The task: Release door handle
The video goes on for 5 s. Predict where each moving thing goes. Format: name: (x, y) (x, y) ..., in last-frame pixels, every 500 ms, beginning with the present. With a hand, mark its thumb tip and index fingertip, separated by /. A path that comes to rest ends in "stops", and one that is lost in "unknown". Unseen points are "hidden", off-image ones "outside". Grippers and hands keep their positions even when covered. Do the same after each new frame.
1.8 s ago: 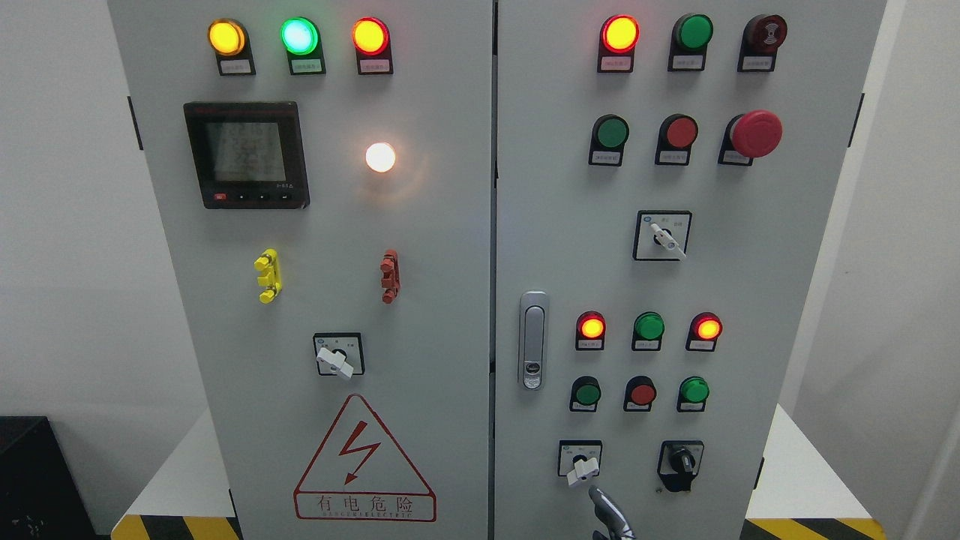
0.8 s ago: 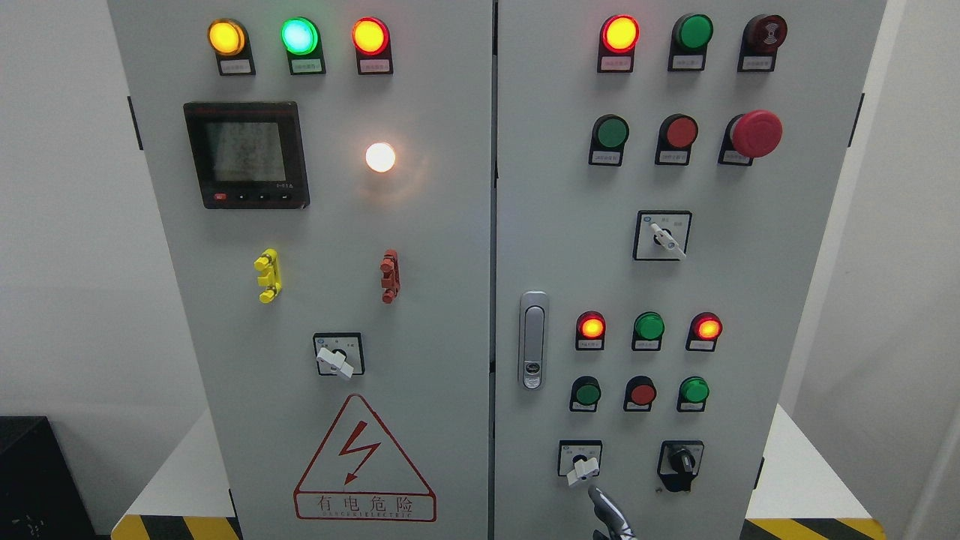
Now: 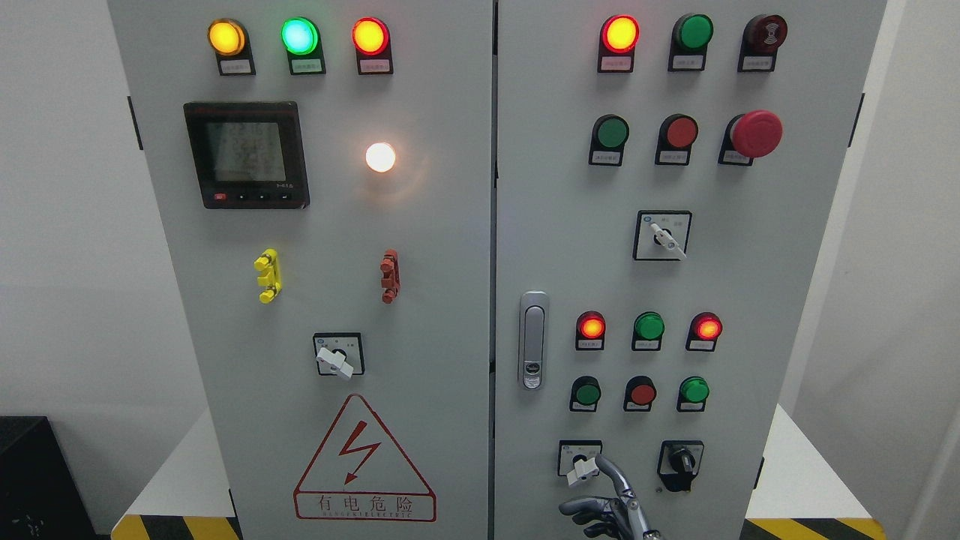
five-fingered robot hand: (552, 538)/(595, 461) (537, 515)/(580, 431) (523, 489)/(562, 404) (517, 464)/(549, 382) (518, 447)/(543, 369) (515, 445)/(536, 365) (511, 445)/(532, 366) stops

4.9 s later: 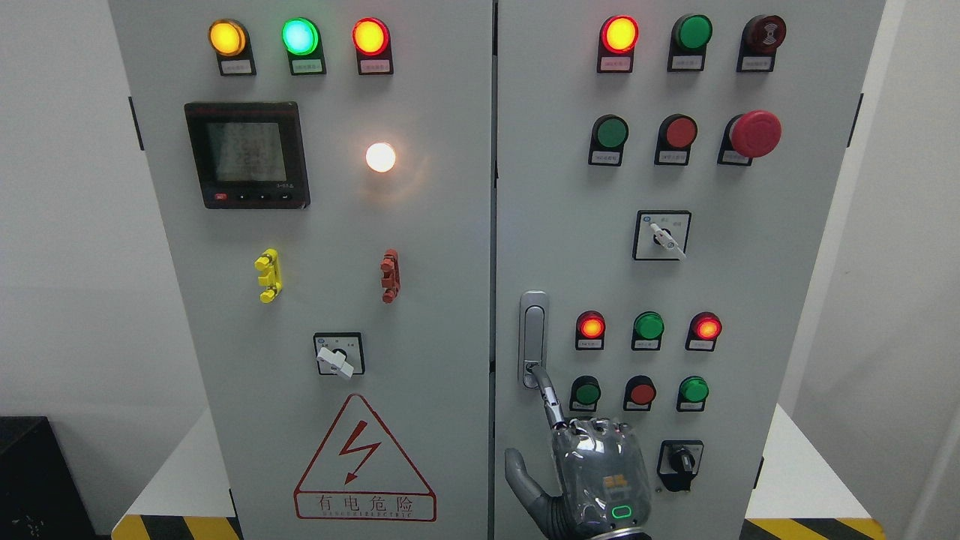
five-fingered robot hand: (509, 450)/(531, 368) (508, 451)/(531, 368) (507, 453)/(531, 369) (507, 456)/(532, 373) (507, 460)/(533, 377) (507, 462)/(533, 378) (506, 462)/(533, 378) (505, 460)/(532, 376) (504, 458)/(531, 374) (505, 448)/(537, 395) (499, 442)/(548, 421)

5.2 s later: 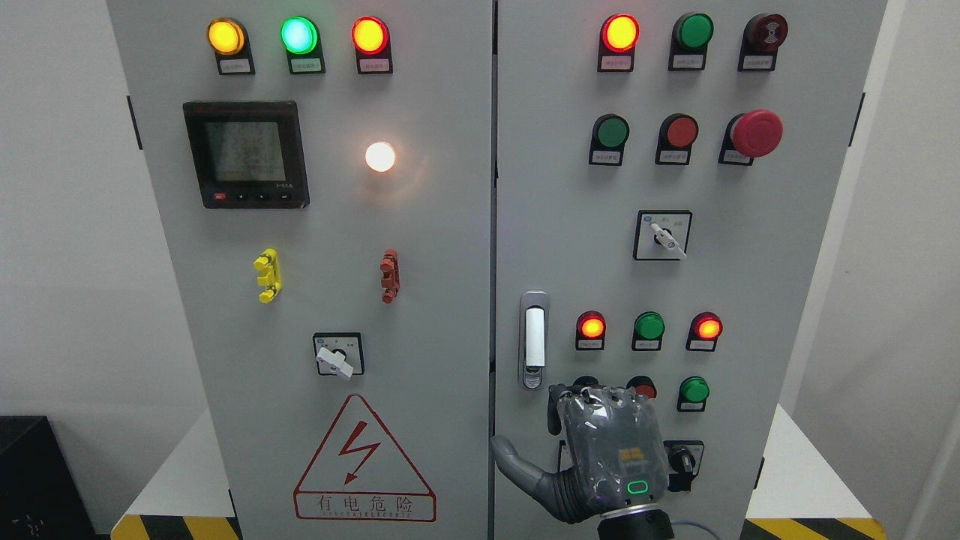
five-fingered robot hand: (495, 438)/(554, 428) (498, 404)/(561, 404) (500, 377)/(563, 383) (506, 363)/(564, 372) (512, 359)/(566, 371) (516, 360)/(568, 374) (520, 361)/(569, 378) (525, 361)/(572, 380) (529, 359)/(577, 379) (534, 356)/(585, 377) (544, 353)/(592, 374)

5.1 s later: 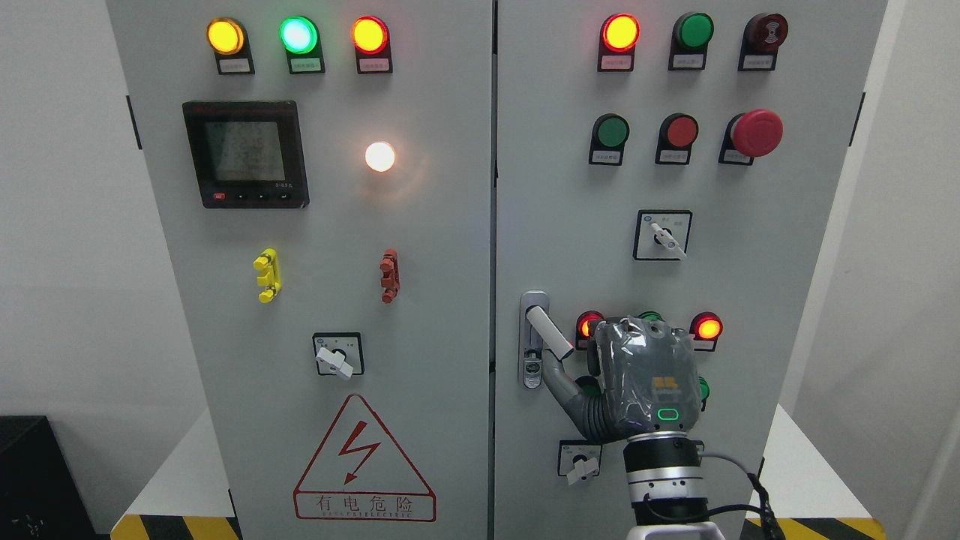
five-fingered robot hand: (546, 353)/(594, 374) (552, 348)/(602, 370) (555, 345)/(605, 369) (558, 343)/(607, 365) (560, 345)/(608, 368) (563, 348)/(610, 372) (567, 363)/(611, 384) (582, 422)/(619, 421) (624, 459)/(657, 413) (650, 445)/(700, 374) (672, 434)/(735, 342)

